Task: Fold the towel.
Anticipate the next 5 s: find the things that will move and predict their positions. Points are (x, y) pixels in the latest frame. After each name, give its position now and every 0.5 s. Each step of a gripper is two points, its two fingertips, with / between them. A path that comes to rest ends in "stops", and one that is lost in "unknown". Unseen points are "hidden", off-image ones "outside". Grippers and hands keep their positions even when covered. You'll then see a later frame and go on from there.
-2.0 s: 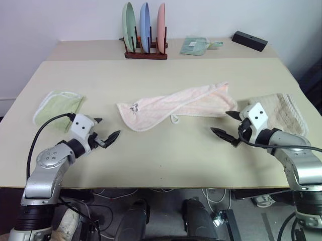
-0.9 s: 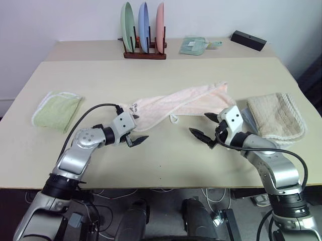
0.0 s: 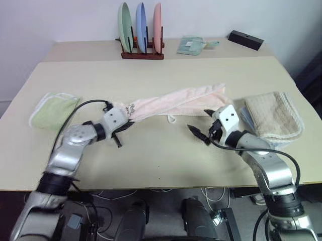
pink towel: (174, 104) (159, 113) (157, 113) (156, 113) (155, 114) (153, 114) (152, 84) (149, 66) (149, 113) (152, 126) (150, 124)
left gripper: (133, 120)/(135, 122) (109, 131)/(111, 133) (109, 132)/(110, 135) (108, 133)/(110, 136) (112, 132)/(114, 134) (111, 133)/(113, 135) (95, 82)/(97, 84) (75, 47)/(77, 49) (85, 113)/(87, 116) (91, 121)/(93, 124) (95, 121)/(97, 123)
right gripper: (203, 110)/(187, 125) (213, 91)/(204, 112) (205, 97)/(201, 107) (205, 90)/(203, 106) (203, 87)/(202, 101) (198, 92)/(198, 96) (212, 58)/(212, 62) (223, 49)/(223, 53) (214, 117)/(214, 120) (218, 117)/(219, 119) (207, 107)/(207, 109)

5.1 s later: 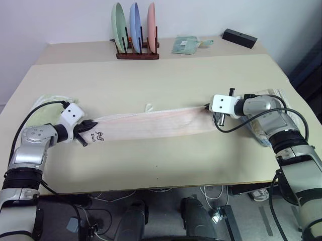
pink towel: (150, 124) (150, 124) (150, 124) (150, 124) (150, 124) (165, 125) (179, 126) (167, 128) stops
left gripper: (96, 120)/(98, 123) (82, 112)/(97, 122) (99, 107)/(113, 120) (124, 107)/(136, 124) (143, 120)/(153, 139) (145, 120)/(154, 138) (148, 118)/(158, 136) (148, 117)/(158, 134) (142, 118)/(153, 134) (132, 126)/(147, 138) (123, 134)/(137, 137)
right gripper: (204, 105)/(205, 107) (225, 87)/(219, 105) (221, 105)/(216, 117) (207, 127)/(208, 132) (204, 117)/(208, 126) (223, 119)/(225, 123) (220, 122)/(220, 125) (184, 127)/(180, 134) (190, 120)/(184, 131) (188, 115)/(184, 122) (185, 108)/(176, 124)

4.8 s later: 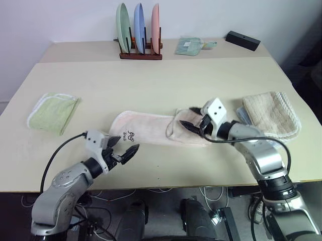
pink towel: (167, 129) (167, 128) (157, 125) (140, 120) (144, 121) (146, 122) (146, 124) (146, 125) (145, 126) (149, 126) (143, 106)
left gripper: (121, 137)/(140, 144) (126, 129)/(133, 125) (114, 118)/(117, 113) (112, 104)/(113, 101) (150, 127)/(153, 128) (141, 123)/(152, 133) (126, 117)/(131, 120) (136, 121)/(139, 121) (116, 112)/(127, 114) (138, 119)/(143, 118) (134, 104)/(136, 101)
right gripper: (189, 108)/(179, 120) (180, 109)/(170, 129) (179, 113)/(168, 135) (183, 115)/(172, 137) (185, 116)/(174, 137) (186, 117)/(175, 137) (180, 119)/(177, 126) (158, 123)/(158, 125) (168, 108)/(160, 120) (172, 108)/(160, 127) (176, 103)/(162, 123)

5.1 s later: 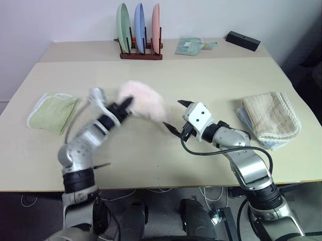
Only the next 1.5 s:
pink towel: (141, 101) (52, 95) (47, 106) (44, 109)
left gripper: (131, 99)/(133, 96) (42, 98)/(45, 96) (56, 107)/(65, 109) (103, 103)/(124, 113)
right gripper: (177, 101)/(163, 122) (176, 100)/(162, 121) (185, 105)/(171, 124) (209, 110)/(193, 125)

